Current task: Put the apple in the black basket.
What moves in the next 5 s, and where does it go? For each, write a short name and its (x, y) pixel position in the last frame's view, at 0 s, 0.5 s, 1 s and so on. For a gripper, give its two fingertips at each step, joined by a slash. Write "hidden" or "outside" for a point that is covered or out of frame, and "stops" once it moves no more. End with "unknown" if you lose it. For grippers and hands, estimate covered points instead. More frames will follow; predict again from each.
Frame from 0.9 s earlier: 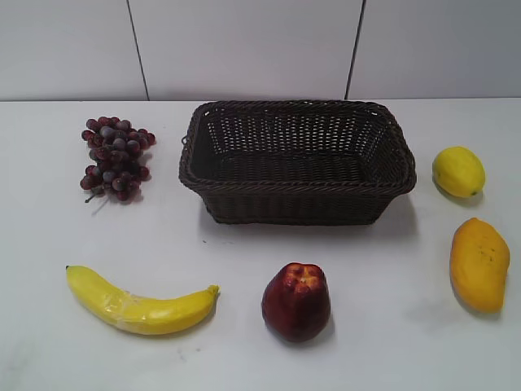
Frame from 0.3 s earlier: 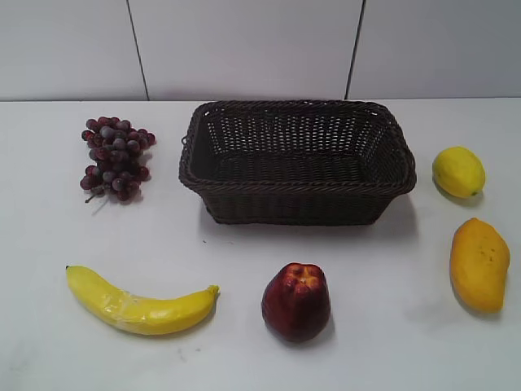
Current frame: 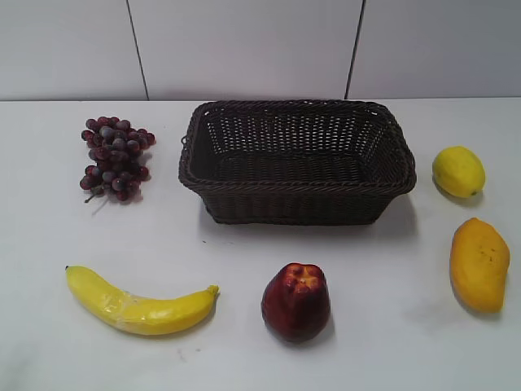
dark red apple: (296, 302) (296, 302) (296, 302) (296, 302) (296, 302) (297, 305) (297, 295) (306, 202) (315, 88) (300, 119) (285, 150)
robot's left gripper: outside outside (58, 22)/(98, 47) (201, 68)/(231, 107) (294, 195)/(320, 250) (295, 267)/(322, 317) (293, 281)/(317, 328) (335, 161)/(361, 208) (292, 49)/(321, 87) (260, 78)/(288, 105) (268, 149)/(293, 173)

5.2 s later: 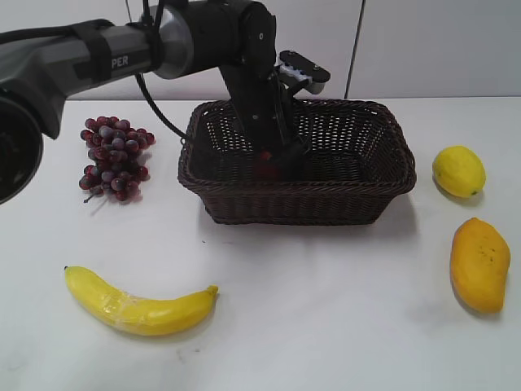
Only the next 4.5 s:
robot's left gripper: (271, 153)/(295, 177) (266, 145)/(295, 172) (234, 34)/(271, 55) outside outside outside outside outside outside outside

